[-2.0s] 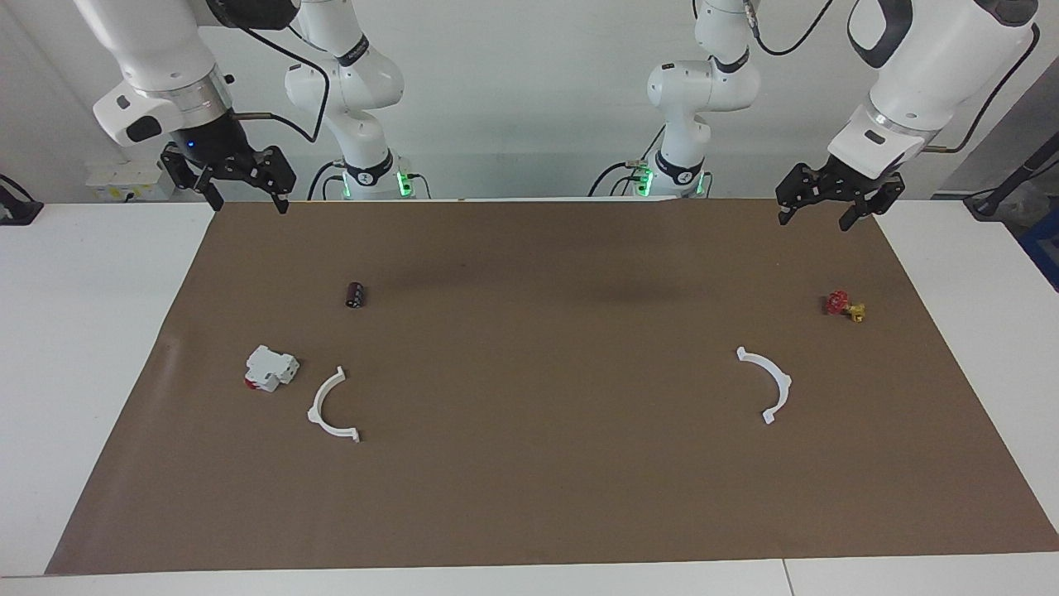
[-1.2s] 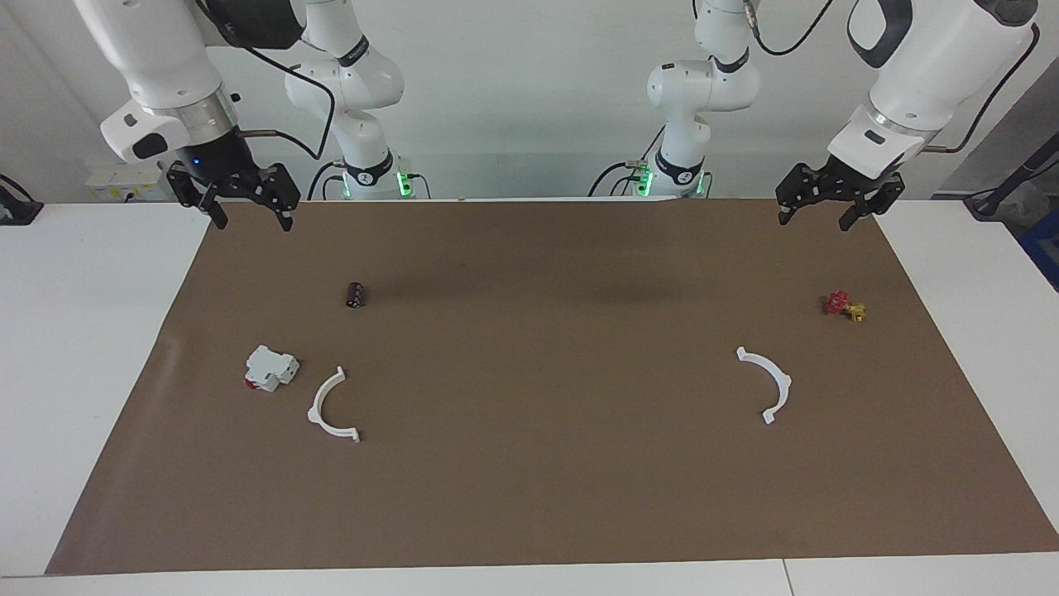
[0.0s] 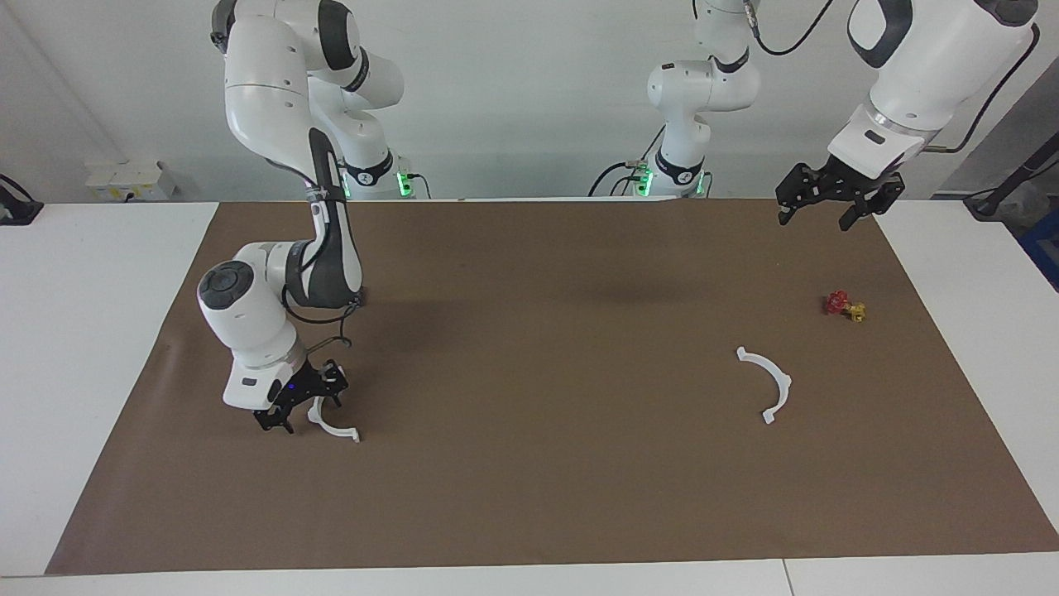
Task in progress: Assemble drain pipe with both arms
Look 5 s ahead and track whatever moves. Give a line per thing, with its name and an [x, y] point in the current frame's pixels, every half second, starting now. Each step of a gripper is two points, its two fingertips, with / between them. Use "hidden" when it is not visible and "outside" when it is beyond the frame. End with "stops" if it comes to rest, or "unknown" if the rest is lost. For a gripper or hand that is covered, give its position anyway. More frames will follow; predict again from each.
white half-ring pipe clamp: [329, 406] [329, 405] [342, 395] [427, 359] [503, 338] [541, 334] stops
robot's left gripper: [787, 219]/[843, 224] [787, 219]/[843, 224] [787, 219]/[843, 224] [787, 219]/[843, 224] [792, 219]/[848, 223] [793, 246]/[848, 249] [786, 298]/[836, 299] [781, 342]/[826, 341] [769, 377]/[808, 376] [776, 380]/[798, 379] [782, 381]/[791, 381]
robot's right gripper: [290, 430]/[334, 406] [306, 422]/[321, 414] [314, 409]/[326, 405] [405, 345]/[416, 344] [482, 337]/[492, 337] [520, 338]/[530, 337] [525, 339]/[534, 338] [525, 338]/[535, 338] [524, 339]/[534, 338] [507, 338]/[549, 336] [402, 310]/[456, 312]

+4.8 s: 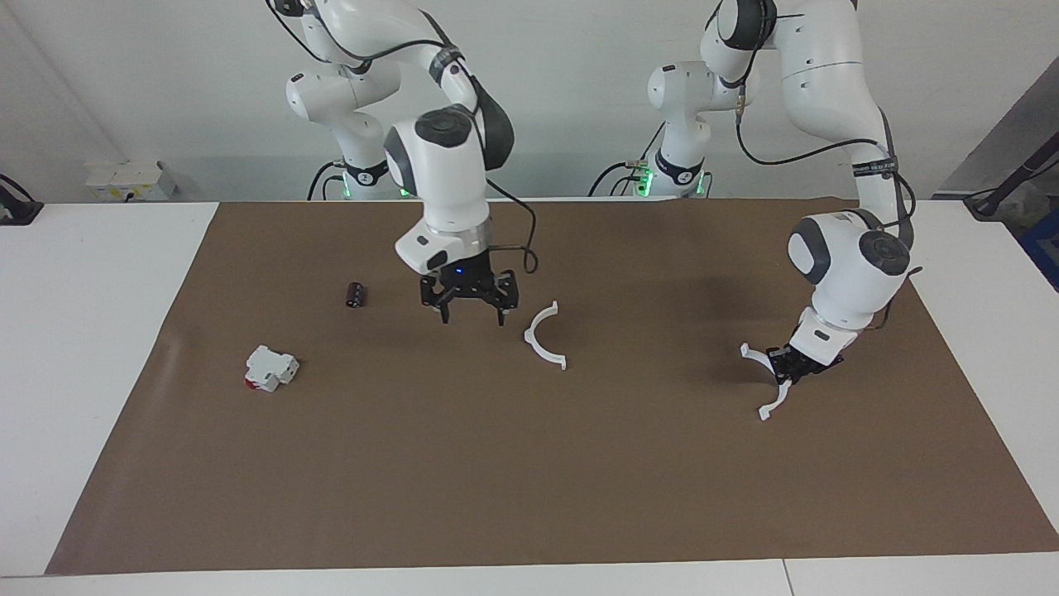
white half-ring pipe clamp: [769, 379] [764, 367] [700, 357] [642, 347] [605, 339] [592, 336] [583, 336] stops
robot's left gripper: [781, 381]/[793, 380] [778, 369]/[788, 369] [711, 357]/[721, 356] [646, 347]/[655, 346] [609, 339]/[618, 339] [600, 339]/[609, 339] [591, 337]/[600, 337] stops
robot's right gripper: [448, 321]/[499, 323] [305, 291]/[362, 293] [222, 229]/[282, 232] [216, 201]/[278, 205] [229, 203]/[290, 205] stops

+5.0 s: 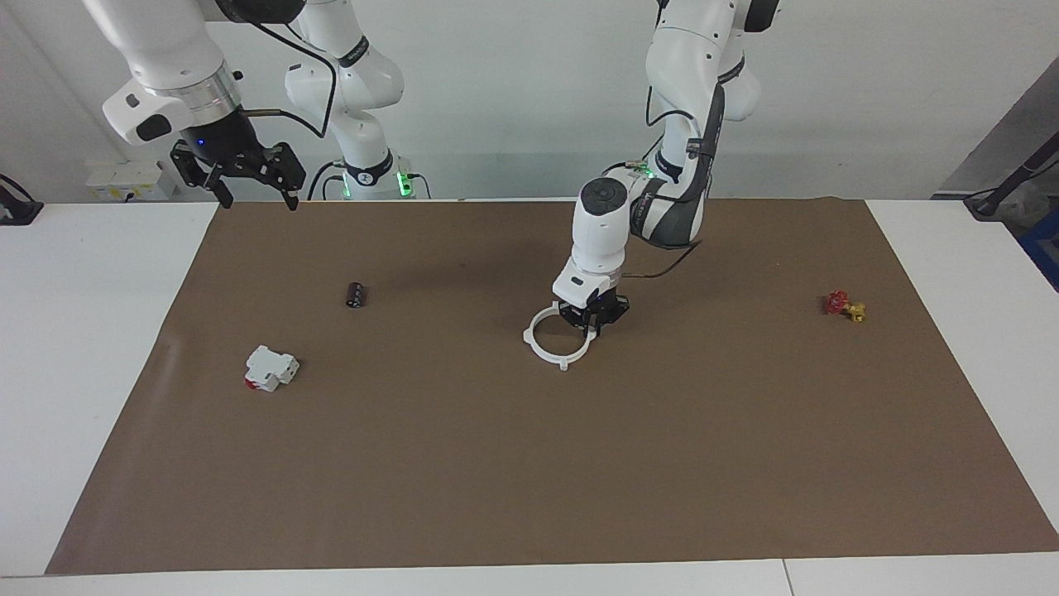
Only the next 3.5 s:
robot's left gripper: [586, 335]/[595, 334] [572, 335]/[606, 332] [591, 330]/[635, 325] [661, 306]/[709, 305] [730, 293]/[780, 297] [792, 256]/[848, 259] [814, 230]/[871, 234] [811, 221]/[868, 225]

